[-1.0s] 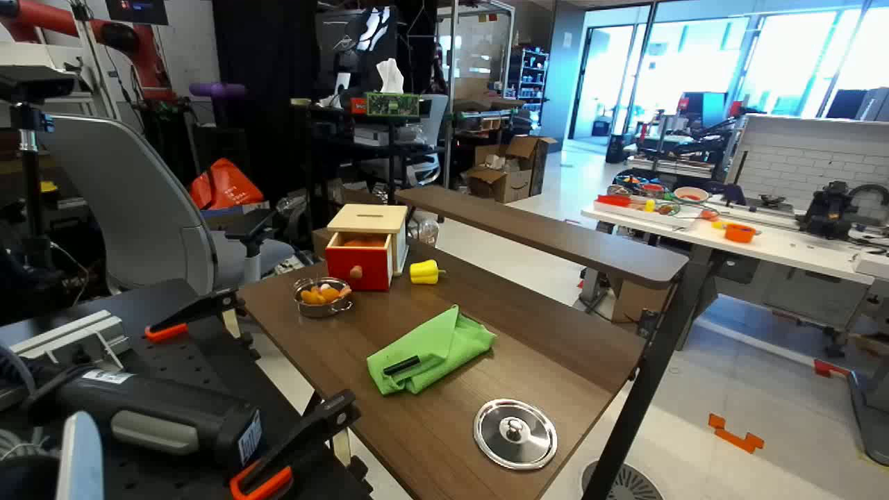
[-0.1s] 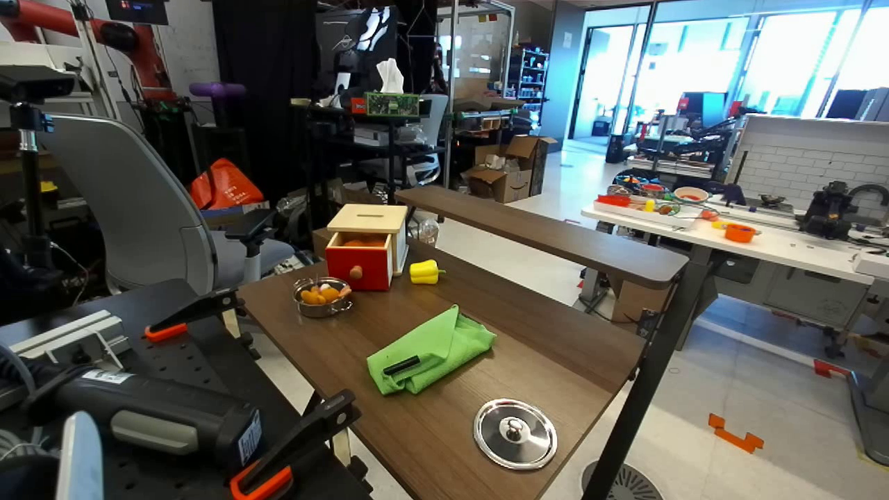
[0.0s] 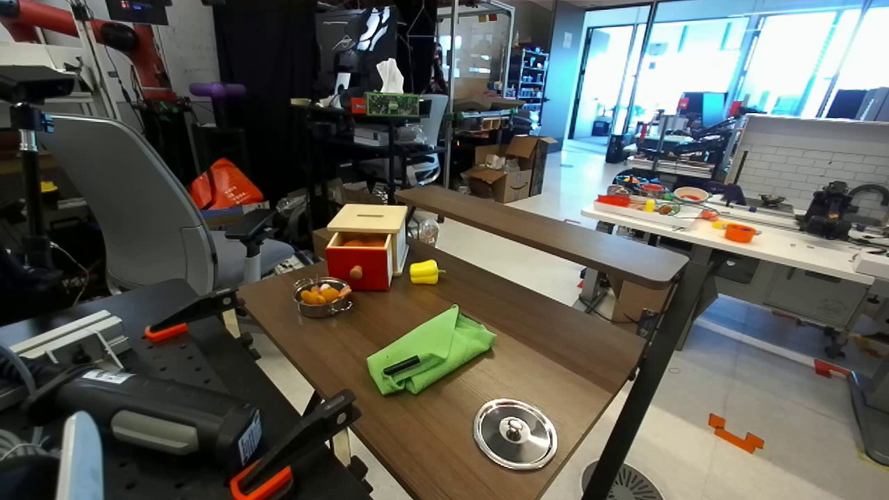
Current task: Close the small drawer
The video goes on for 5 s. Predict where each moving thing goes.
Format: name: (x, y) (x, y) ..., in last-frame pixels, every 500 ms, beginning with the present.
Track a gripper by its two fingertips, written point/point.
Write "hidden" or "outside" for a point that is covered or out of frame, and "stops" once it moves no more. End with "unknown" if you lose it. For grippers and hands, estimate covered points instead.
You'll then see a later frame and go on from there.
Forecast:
gripper: (215, 3)/(167, 5) (280, 91)/(227, 91) (358, 182)/(305, 181) (384, 242)/(335, 238) (384, 271)/(337, 267) (388, 274)/(344, 271) (382, 280)/(349, 279) (365, 281)/(356, 281) (362, 282)/(358, 282) (364, 275)/(360, 275) (366, 274)/(362, 273)

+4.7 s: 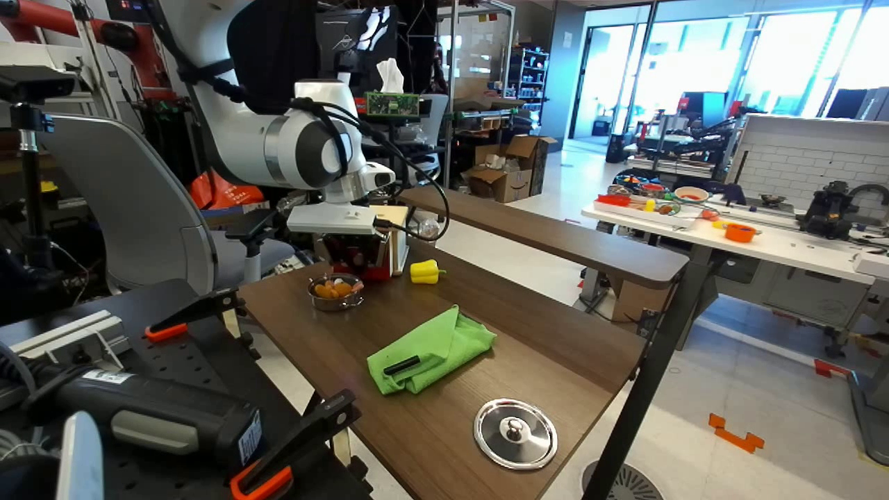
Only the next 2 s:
gripper: (365, 275)/(361, 275) (367, 273)/(363, 273) (372, 274)/(369, 274) (378, 273)/(370, 273) (395, 272)/(365, 270)

